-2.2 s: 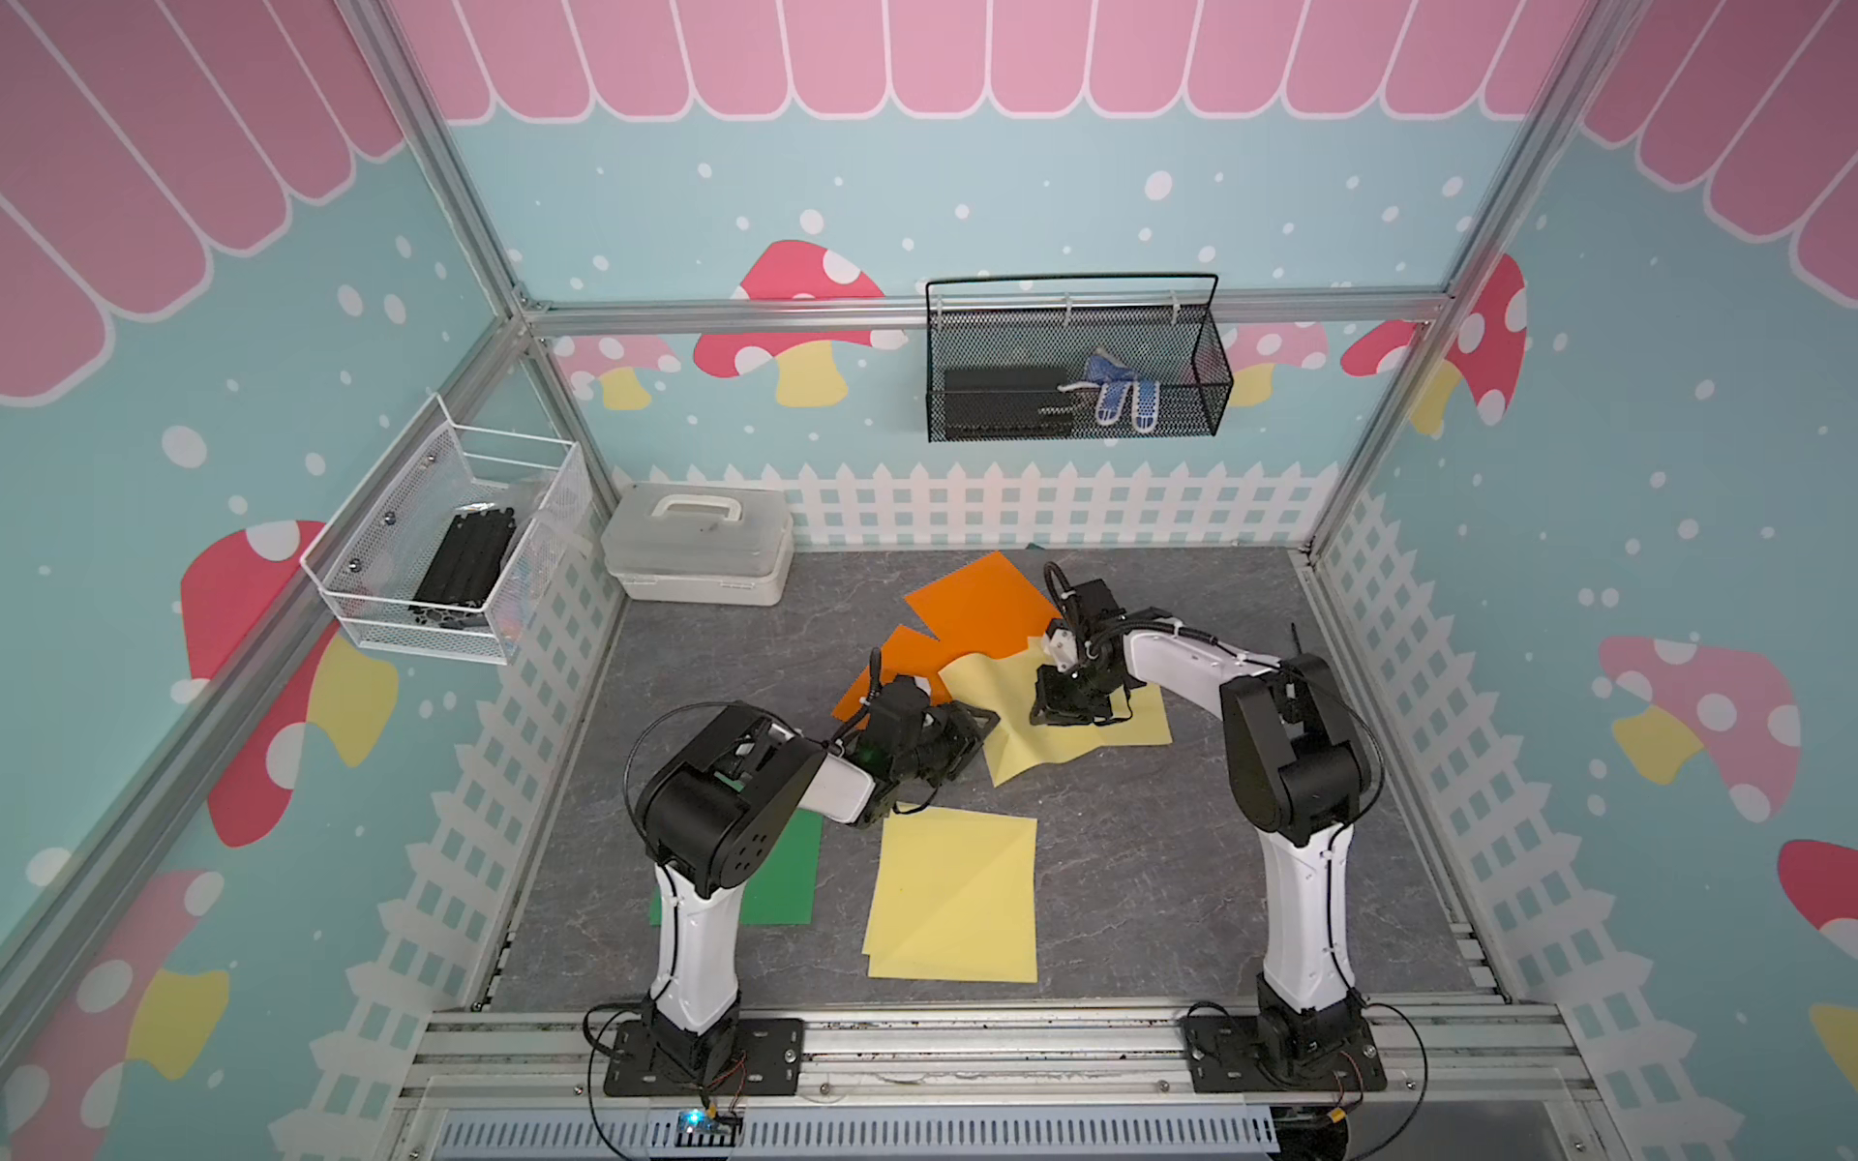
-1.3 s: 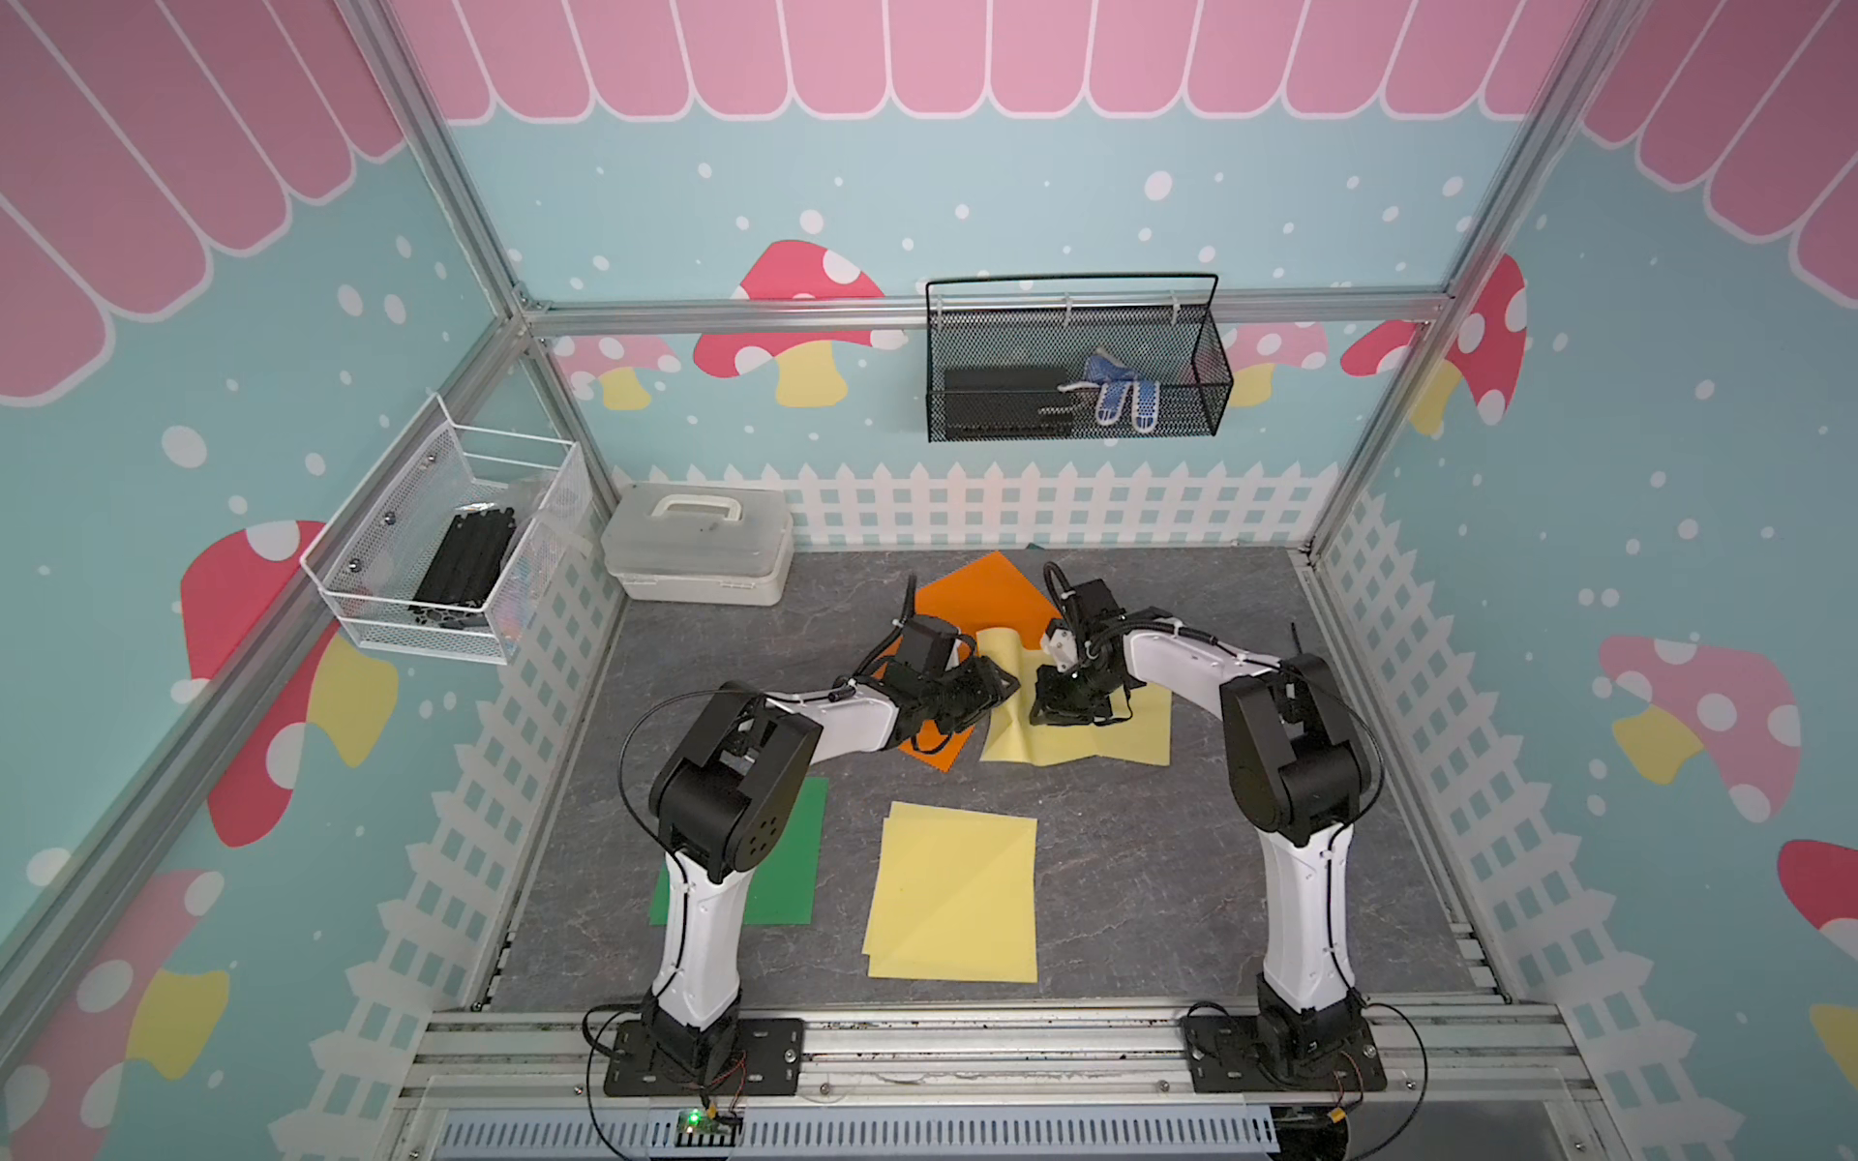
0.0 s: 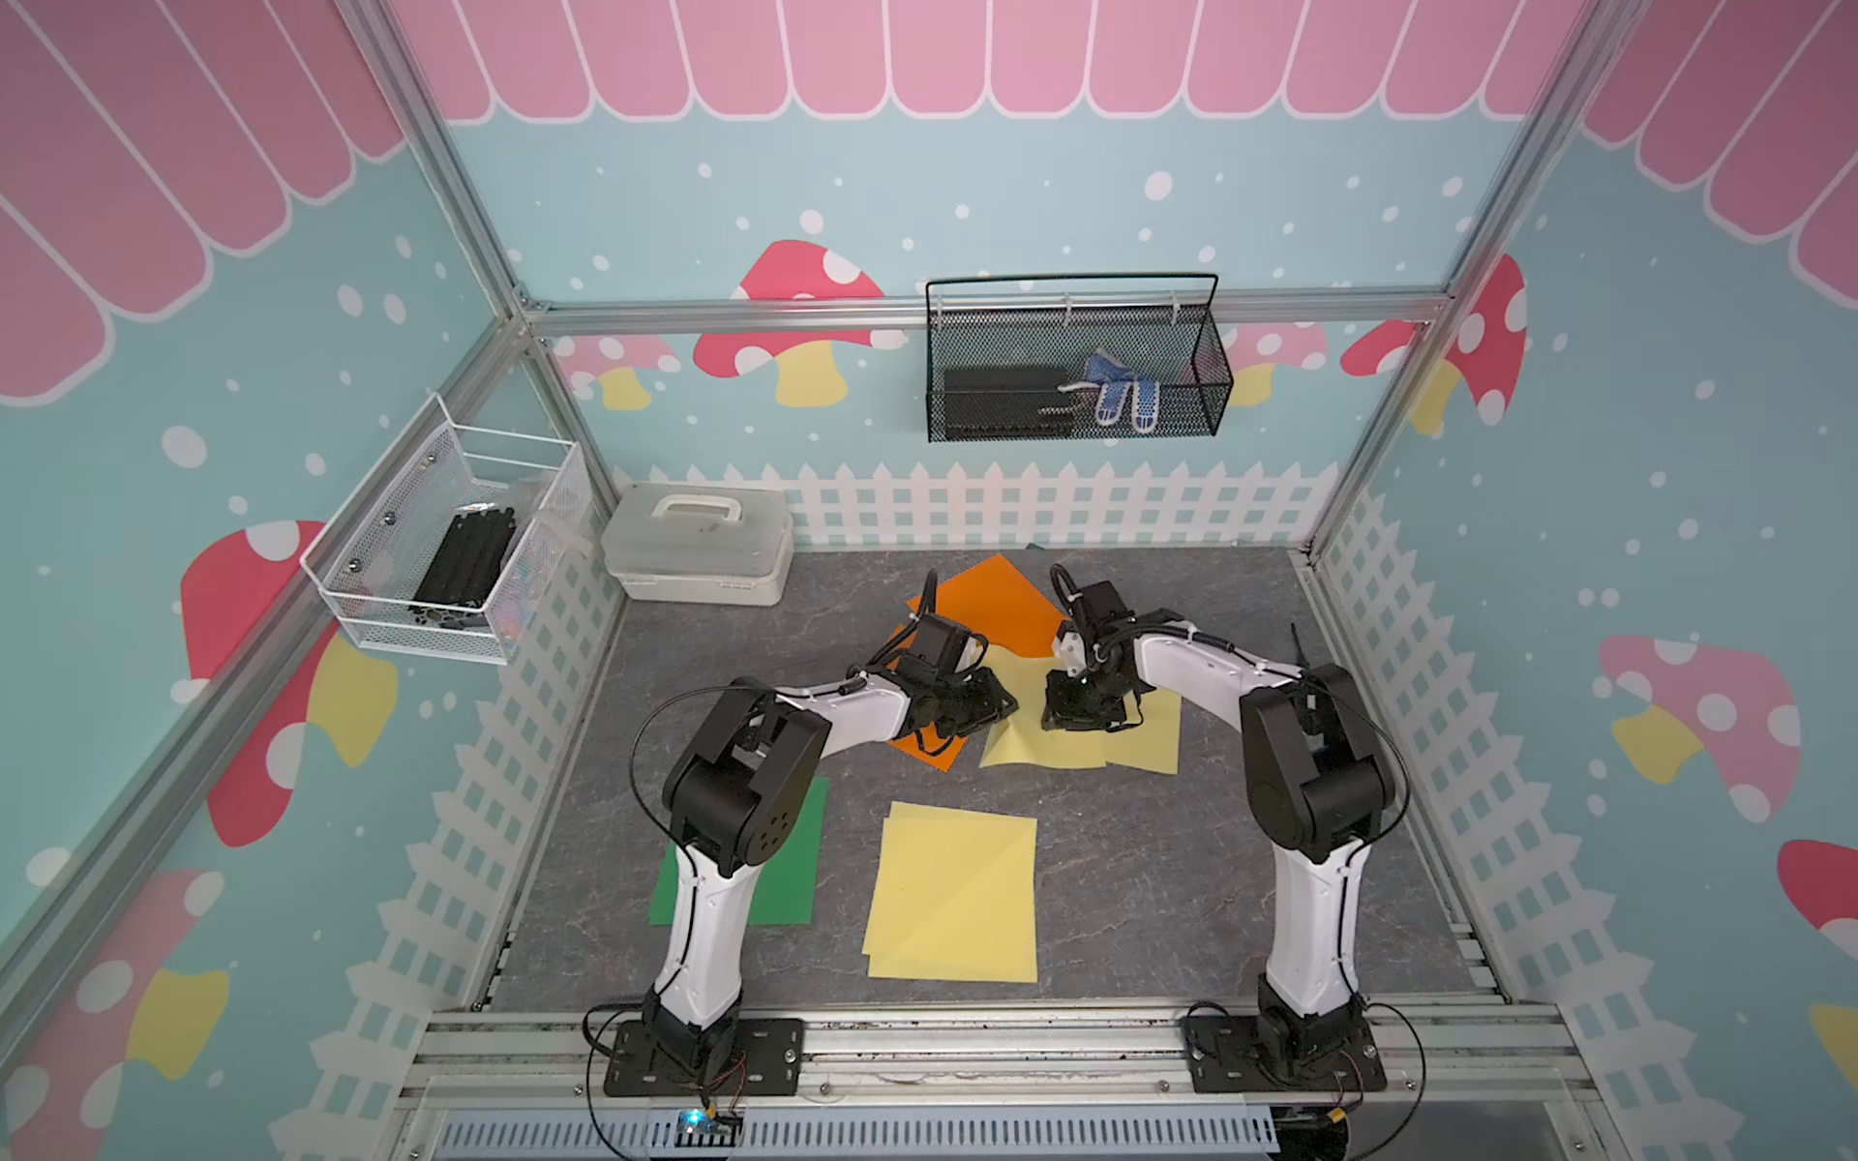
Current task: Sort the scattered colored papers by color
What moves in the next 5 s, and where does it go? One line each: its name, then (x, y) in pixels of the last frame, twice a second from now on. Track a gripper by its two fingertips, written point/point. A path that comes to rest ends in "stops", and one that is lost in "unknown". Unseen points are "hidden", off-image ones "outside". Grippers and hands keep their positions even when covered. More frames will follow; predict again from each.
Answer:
yellow paper sheet: (1039, 708) (1036, 702) (1034, 697) (1036, 689) (1039, 681) (1042, 673) (1045, 670) (1042, 659) (1015, 671) (938, 734) (915, 819)
robot's left gripper: (999, 714)/(1017, 706) (1000, 714)/(1018, 706) (993, 695)/(1008, 687) (992, 693)/(1006, 684) (998, 675)/(1011, 665) (1000, 671)/(1013, 661) (999, 672)/(1014, 660) (971, 670)/(989, 654) (863, 596)/(890, 581) (822, 622)/(852, 605) (809, 629)/(839, 612)
robot's right gripper: (1045, 723)/(1064, 725) (1069, 694)/(1090, 696) (1079, 718)/(1101, 727) (1082, 693)/(1092, 716) (1078, 676)/(1077, 701) (1071, 665)/(1069, 685) (1059, 671)/(1059, 672) (1064, 642)/(1064, 642) (1017, 661)/(1018, 662) (935, 714)/(935, 715) (915, 784)/(915, 785)

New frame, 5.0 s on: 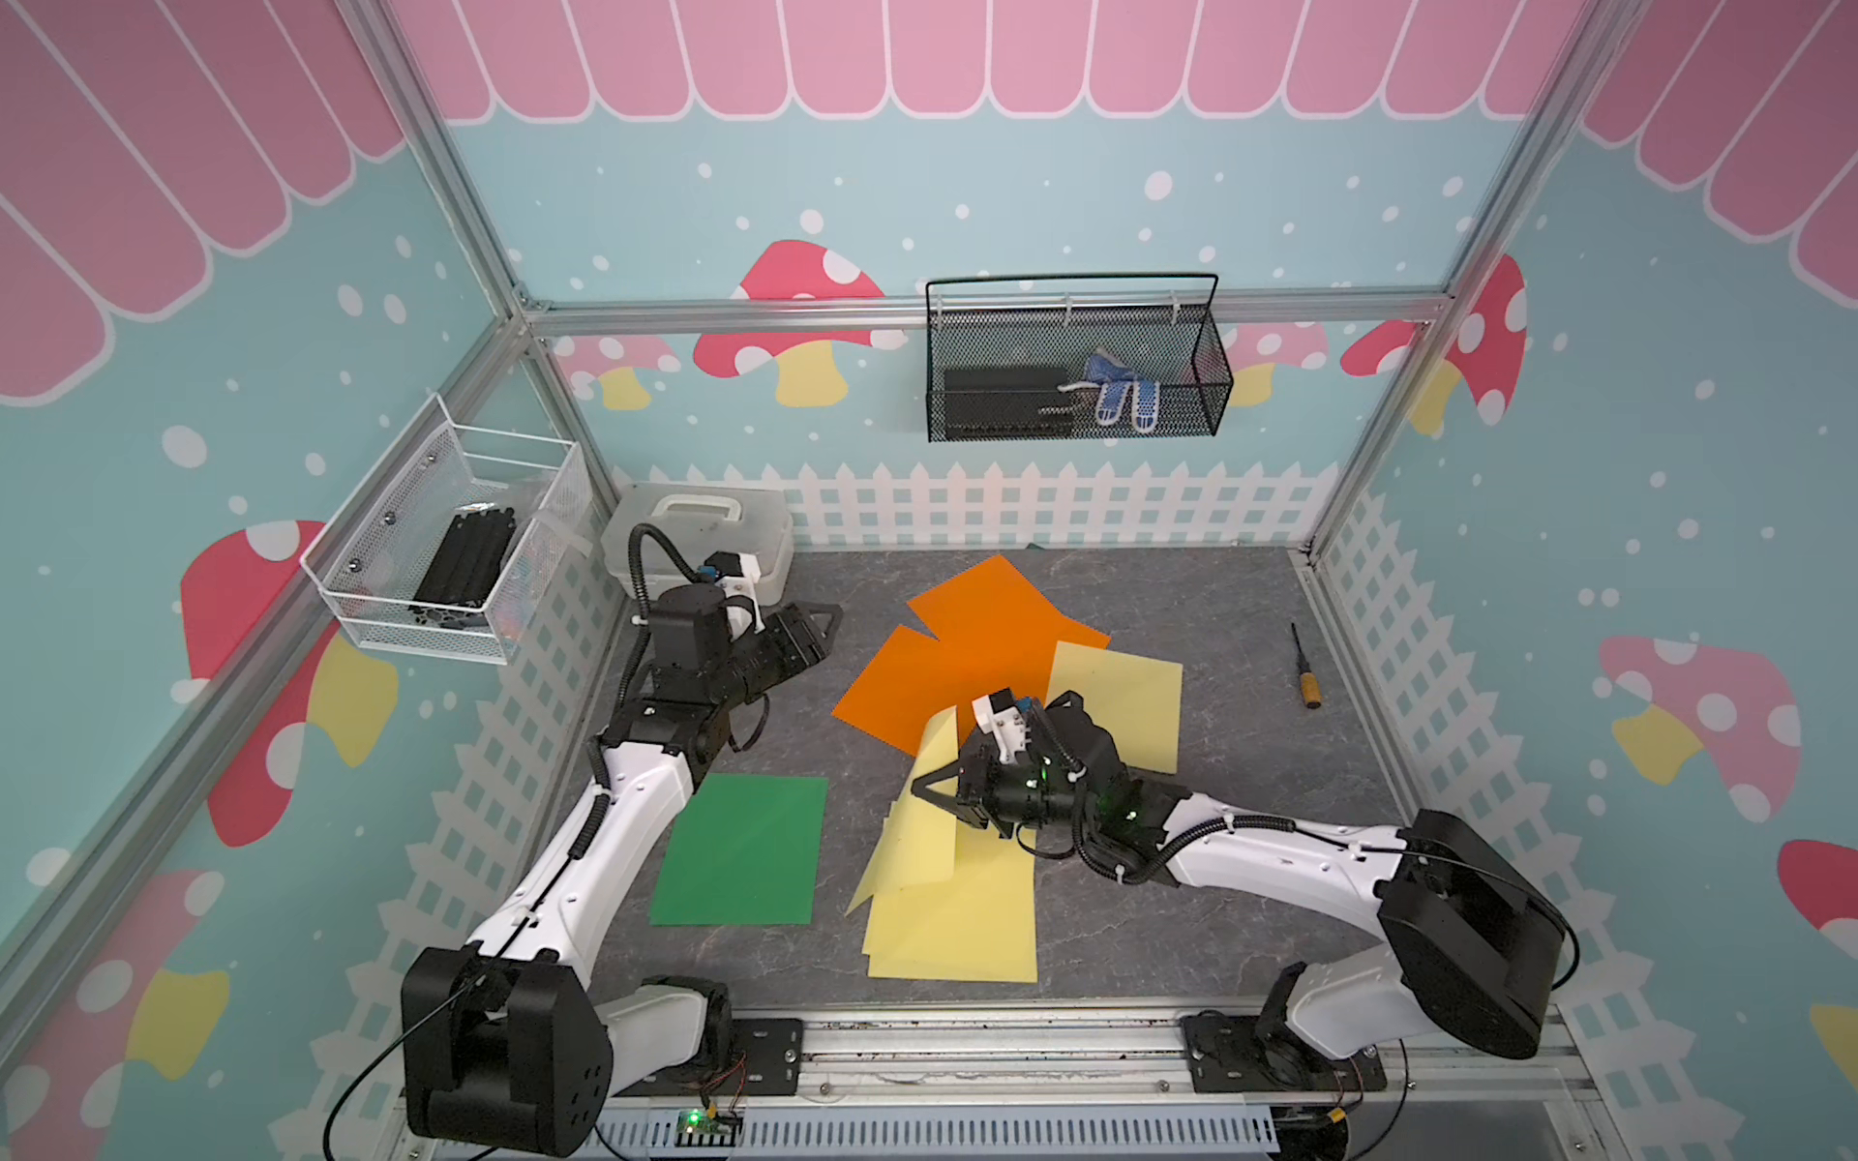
yellow paper sheet: (915, 819) (919, 838) (927, 863) (938, 872) (943, 877) stops
robot's left gripper: (809, 629)/(839, 612) (810, 633)/(839, 616) (811, 634)/(840, 616) (813, 637)/(843, 619) (815, 638)/(844, 621) (815, 641)/(844, 623) (816, 641)/(845, 624) (839, 649)/(868, 631) (974, 652)/(1001, 640) (1065, 674)/(1092, 665) (1068, 694)/(1096, 684)
robot's right gripper: (915, 784)/(915, 785) (935, 803)/(935, 804) (959, 848)/(959, 849) (970, 853)/(970, 853) (978, 859)/(980, 861) (993, 863)/(1006, 878) (1029, 877)/(1051, 899) (1128, 710)/(1151, 734) (1189, 705)/(1211, 729) (1180, 749)/(1198, 775) (1172, 750)/(1186, 778)

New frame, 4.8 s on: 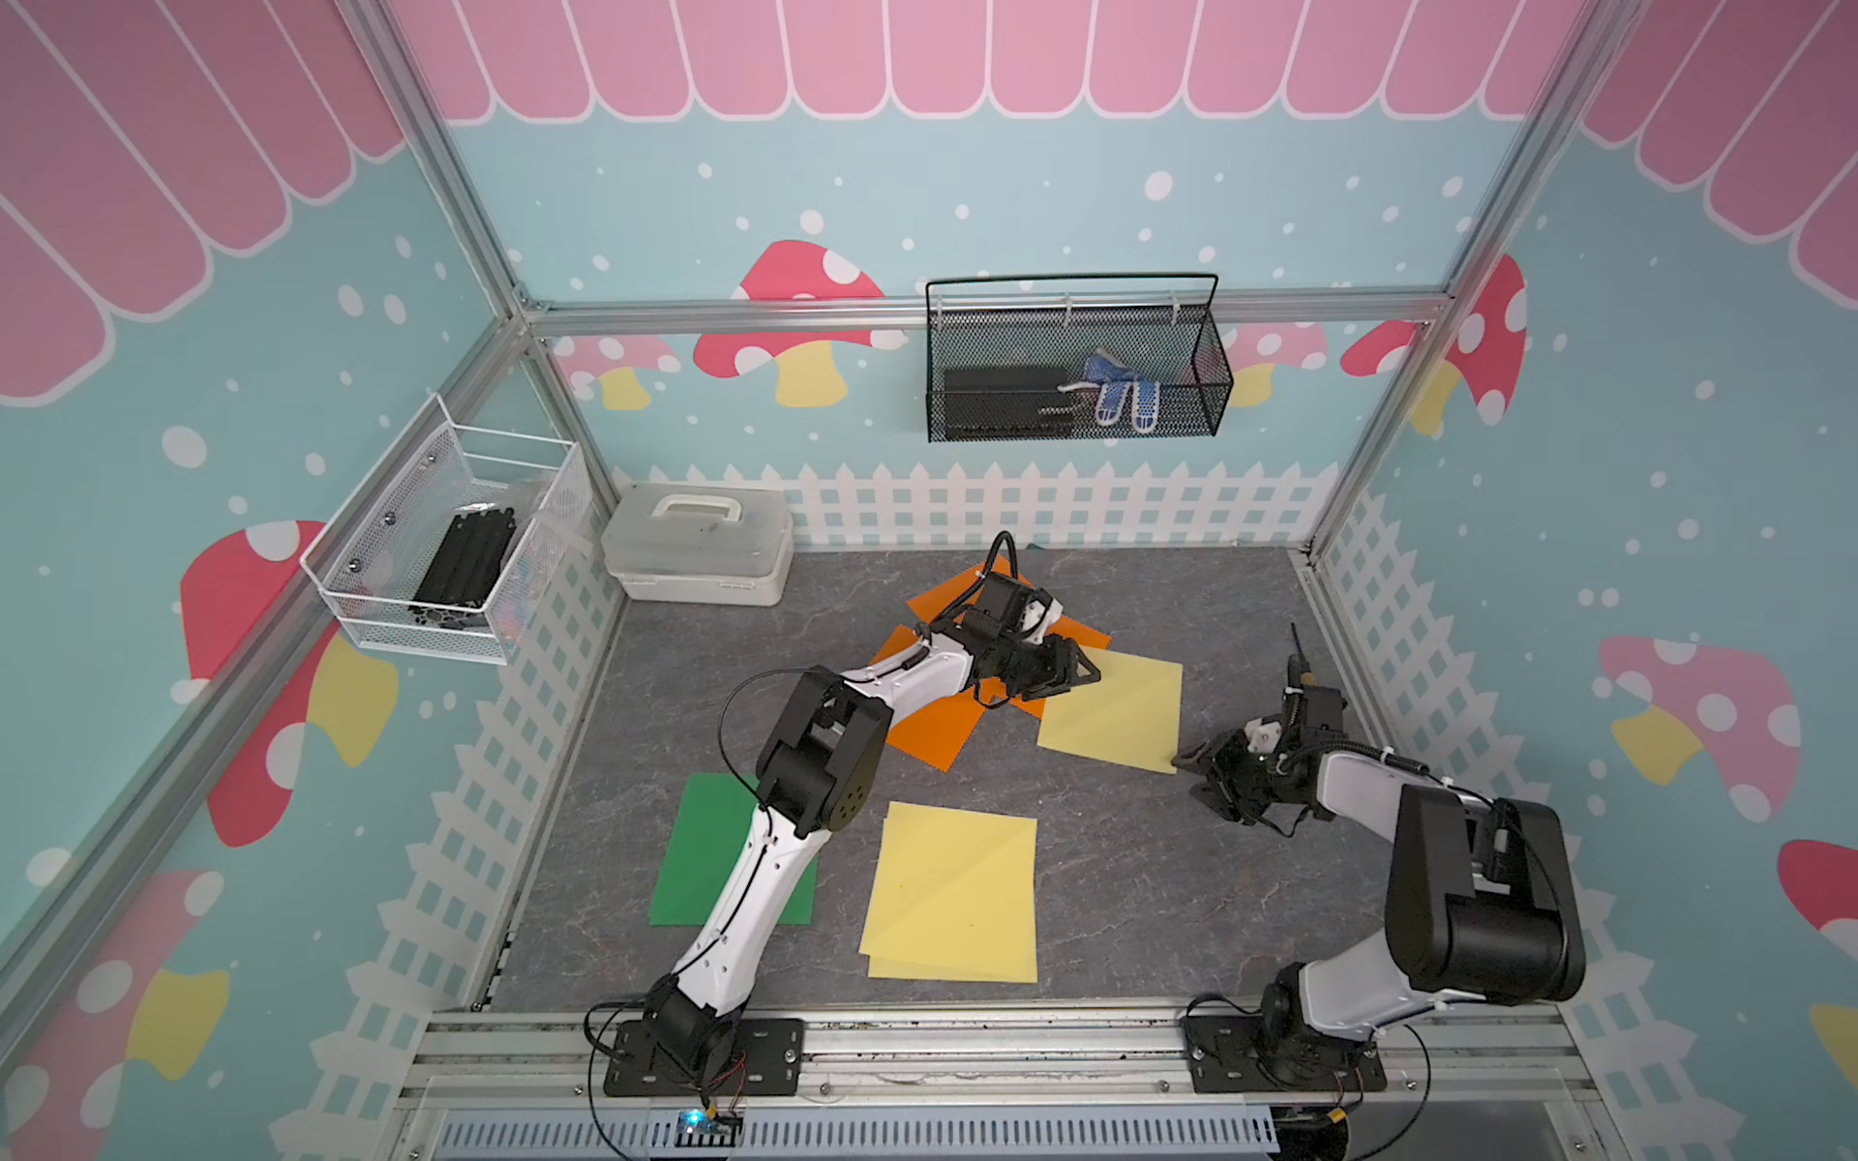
yellow paper sheet: (1112, 708) (1112, 708) (1112, 708) (1112, 708) (1109, 709) (1106, 711) (1106, 711) (1103, 717) (1070, 729) (1000, 754) (933, 780)
robot's left gripper: (1072, 687)/(1099, 677) (1065, 699)/(1094, 689) (1065, 699)/(1094, 689) (1065, 699)/(1094, 689) (1063, 700)/(1092, 690) (1061, 703)/(1090, 693) (1061, 703)/(1090, 693) (1059, 695)/(1089, 686) (983, 594)/(1019, 586) (910, 611)/(947, 599) (869, 610)/(905, 594)
robot's right gripper: (1175, 760)/(1191, 788) (1167, 741)/(1178, 769) (1166, 750)/(1176, 777) (1162, 735)/(1171, 761) (1161, 709)/(1172, 731) (1146, 705)/(1156, 726) (1132, 720)/(1136, 726) (1130, 729)/(1130, 729) (1112, 696)/(1113, 696) (1026, 709)/(1027, 709) (938, 780)/(938, 780)

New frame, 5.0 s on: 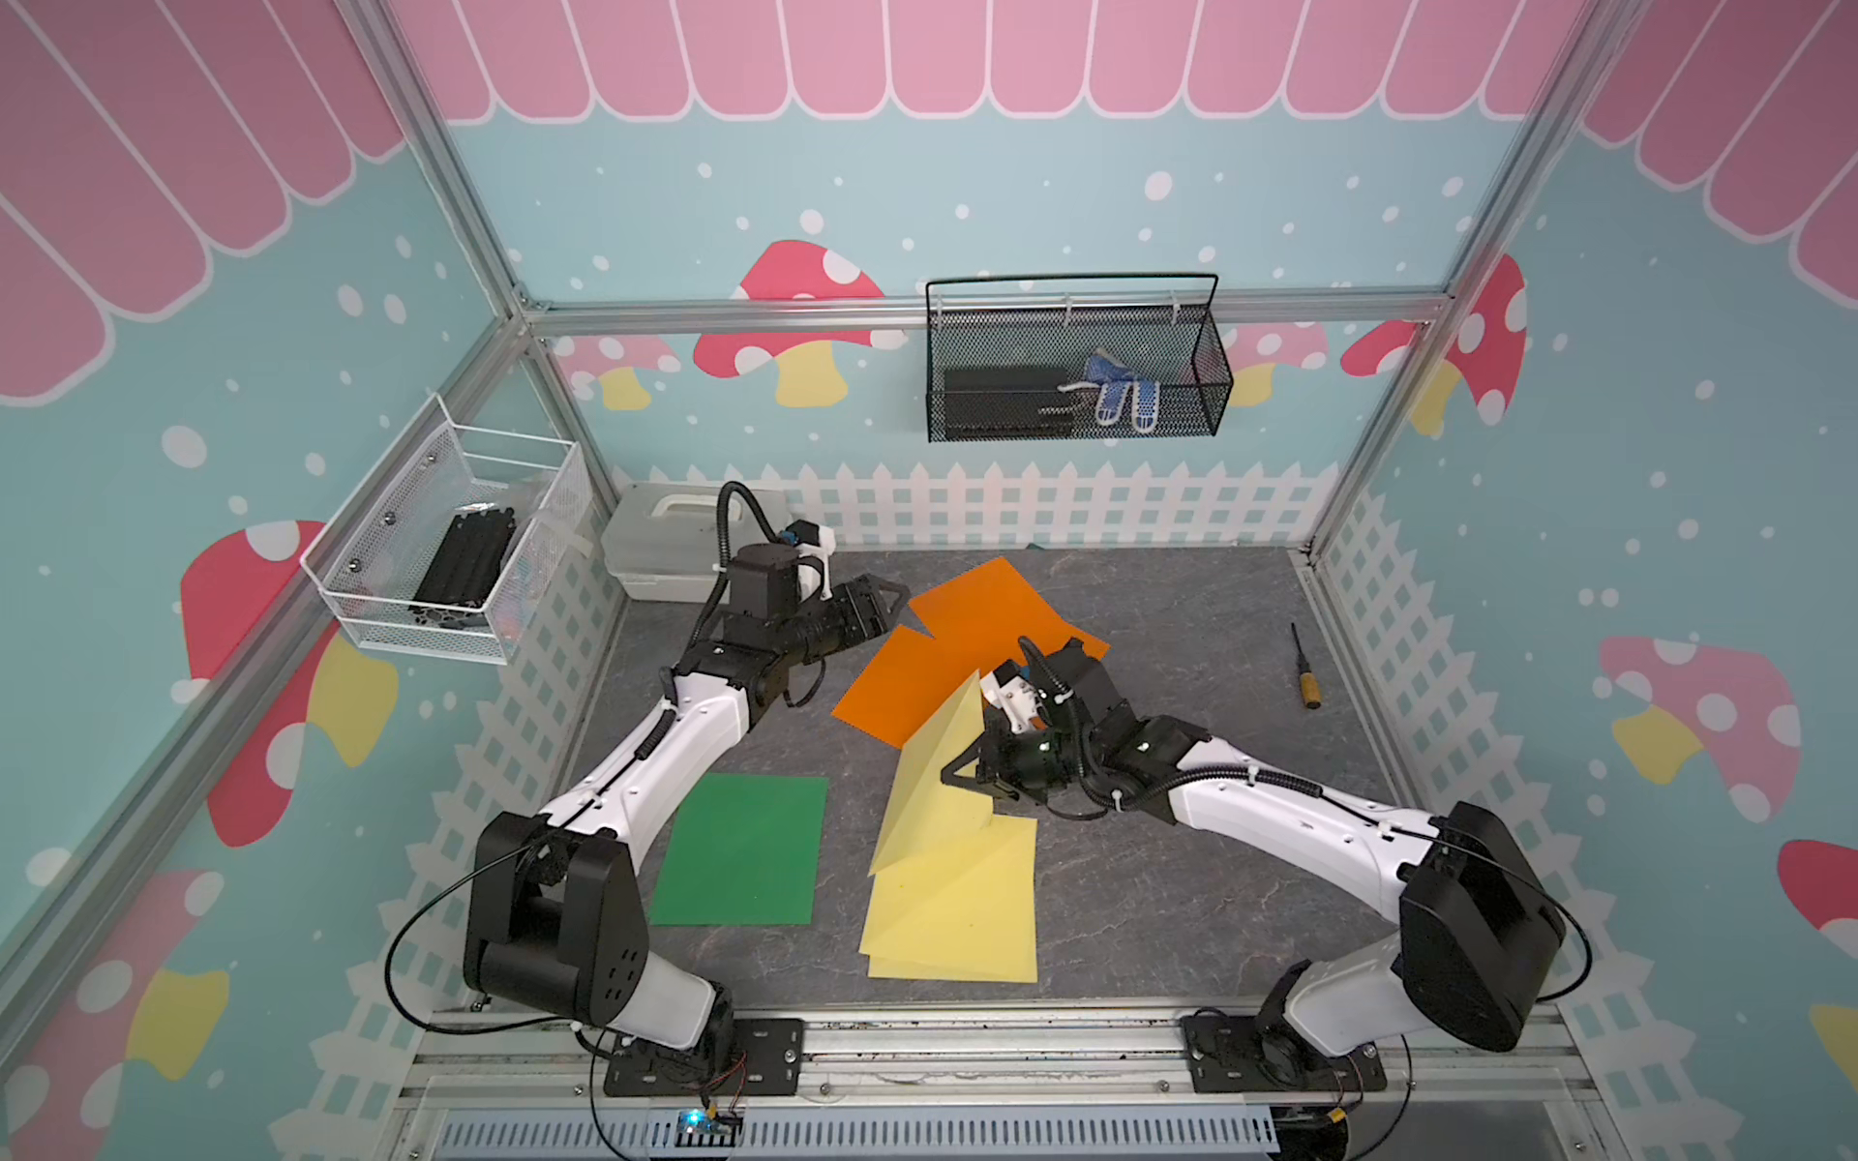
yellow paper sheet: (935, 778) (910, 803) (912, 844) (931, 867) (940, 871) stops
robot's left gripper: (870, 608)/(907, 593) (864, 616)/(899, 599) (864, 615)/(898, 598) (865, 616)/(899, 599) (867, 618)/(901, 601) (867, 619)/(901, 601) (868, 619)/(902, 602) (871, 624)/(904, 606) (910, 619)/(944, 600) (951, 590)/(982, 573) (968, 629)/(1000, 613)
robot's right gripper: (943, 775)/(943, 775) (898, 805)/(898, 805) (928, 854)/(928, 854) (953, 873)/(954, 874) (965, 878)/(965, 878) (971, 885)/(980, 891) (999, 893)/(1017, 908) (1058, 896)/(1081, 916) (1048, 691)/(1071, 711) (1022, 628)/(1043, 639) (1030, 668)/(1052, 677)

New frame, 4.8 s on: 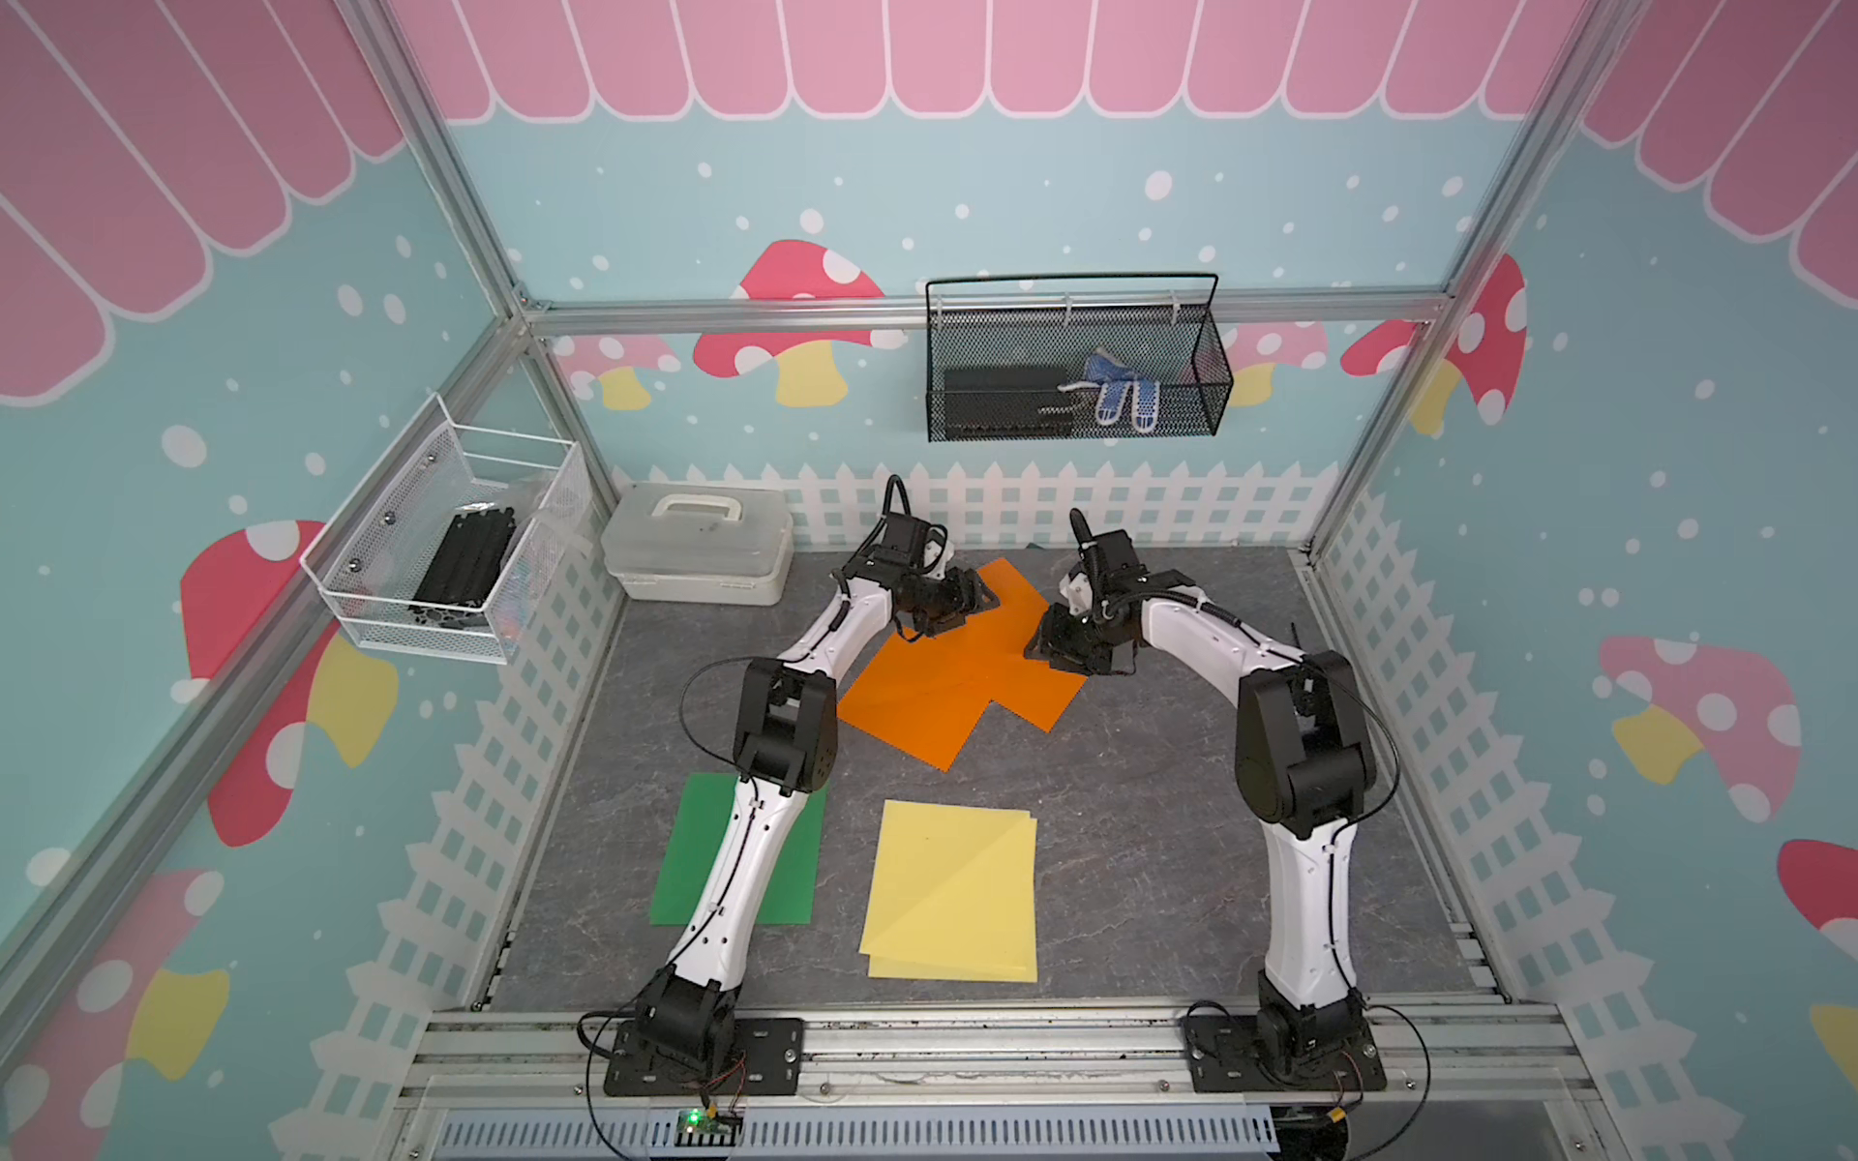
orange paper sheet: (984, 621) (993, 647) (1007, 673) (1007, 673) (1007, 670) (1012, 668) (1015, 668) (1018, 669) (1021, 670) (1058, 722) (1102, 787)
orange paper sheet: (1031, 656) (1042, 673) (1057, 706) (1057, 708) (1055, 701) stops
robot's left gripper: (965, 620)/(996, 603) (977, 654)/(1011, 641) (991, 682)/(1026, 670) (992, 681)/(1027, 668) (993, 681)/(1027, 667) (995, 681)/(1029, 667) (995, 681)/(1029, 667) (999, 681)/(1032, 667) (970, 610)/(1006, 597) (944, 610)/(979, 596) (935, 605)/(968, 590)
robot's right gripper: (1027, 653)/(1049, 662) (1041, 694)/(1064, 703) (1051, 710)/(1075, 724) (1043, 706)/(1061, 728) (1038, 690)/(1051, 713) (1038, 678)/(1048, 701) (1037, 665)/(1040, 676) (1037, 680)/(1038, 680) (1037, 677)/(1038, 678) (1087, 693)/(1087, 694) (1182, 857)/(1183, 857)

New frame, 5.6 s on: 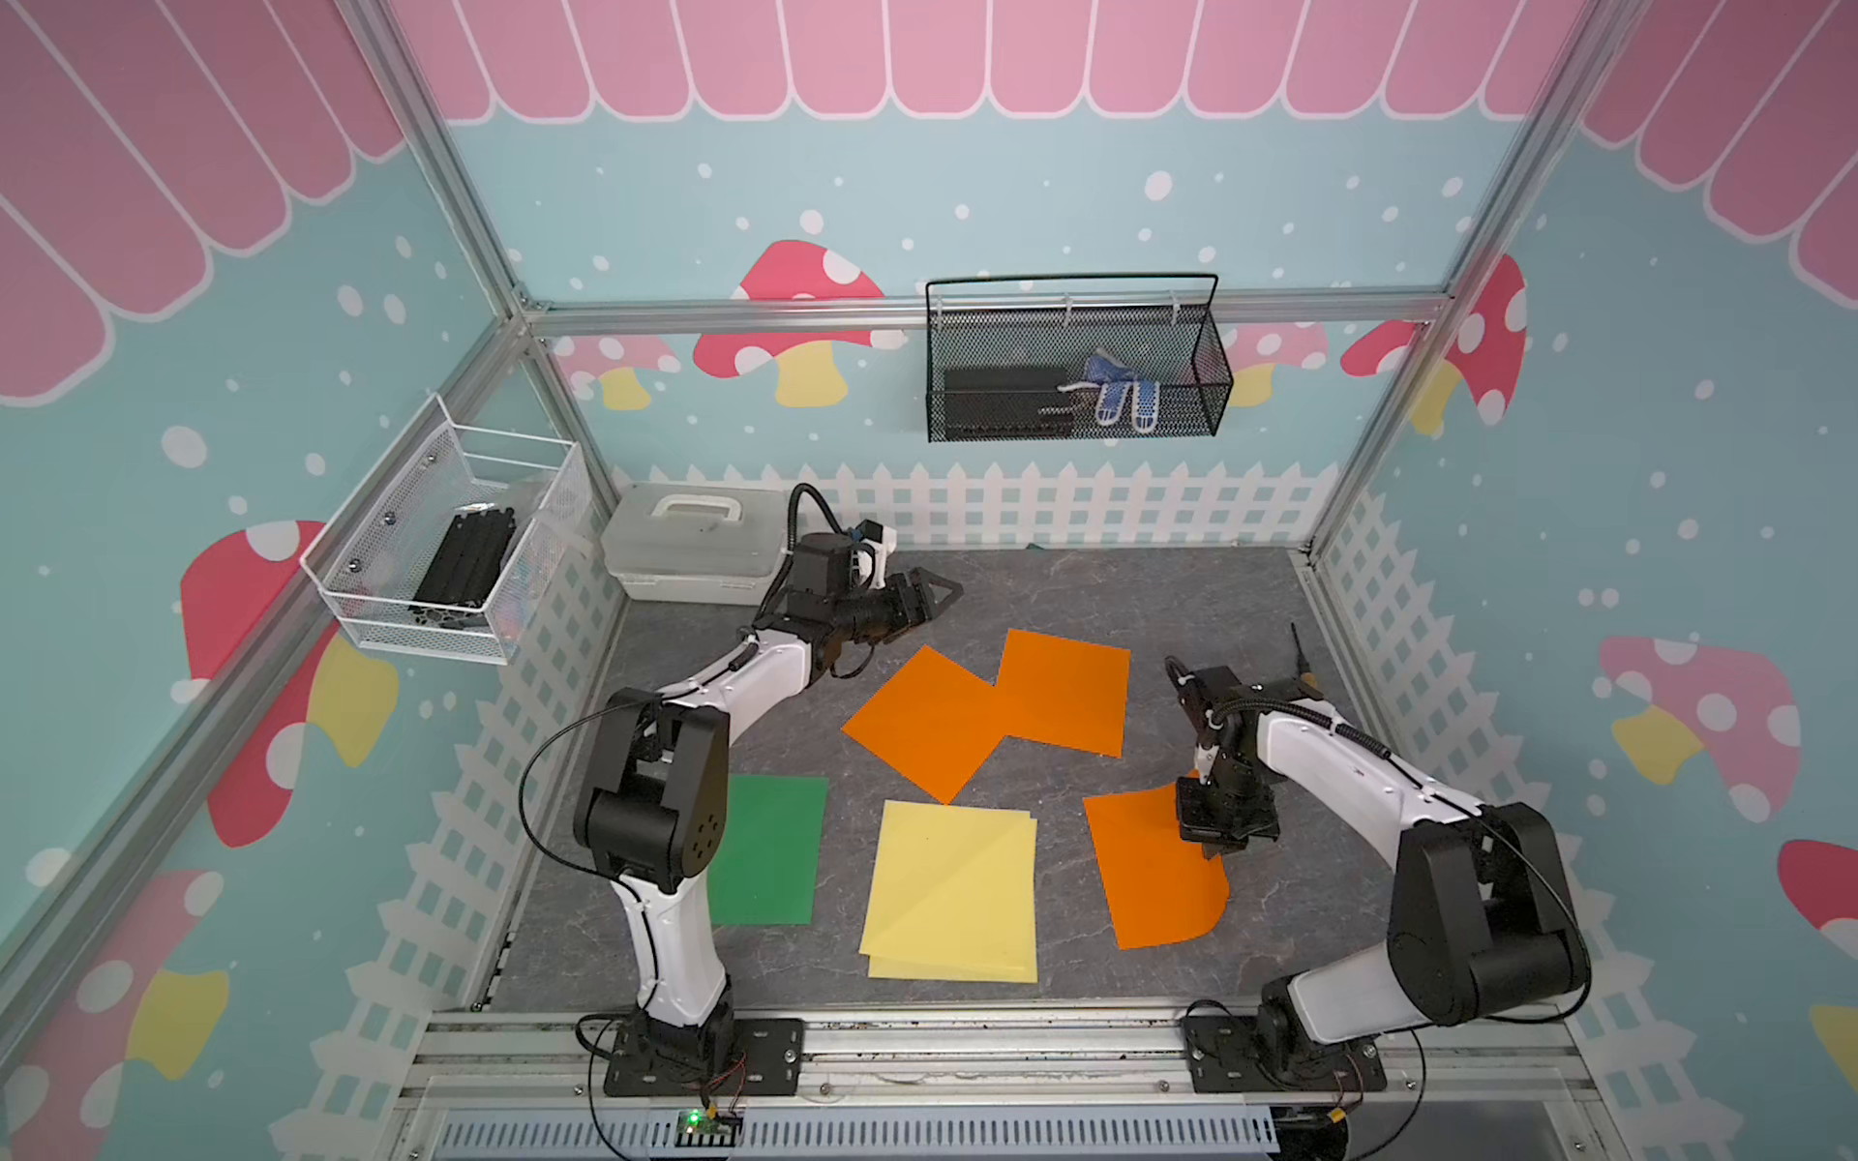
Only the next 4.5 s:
robot's left gripper: (930, 607)/(960, 590) (931, 606)/(960, 589) (931, 607)/(960, 589) (932, 608)/(961, 590) (955, 622)/(989, 608) (999, 665)/(1038, 655) (989, 659)/(1028, 648) (983, 672)/(1022, 661) (992, 669)/(1030, 659) (1012, 676)/(1049, 668)
robot's right gripper: (1208, 854)/(1209, 854) (1212, 845)/(1213, 845) (1207, 832)/(1223, 834) (1225, 831)/(1265, 839) (1202, 738)/(1239, 751) (1136, 693)/(1160, 709) (1100, 681)/(1120, 694) stops

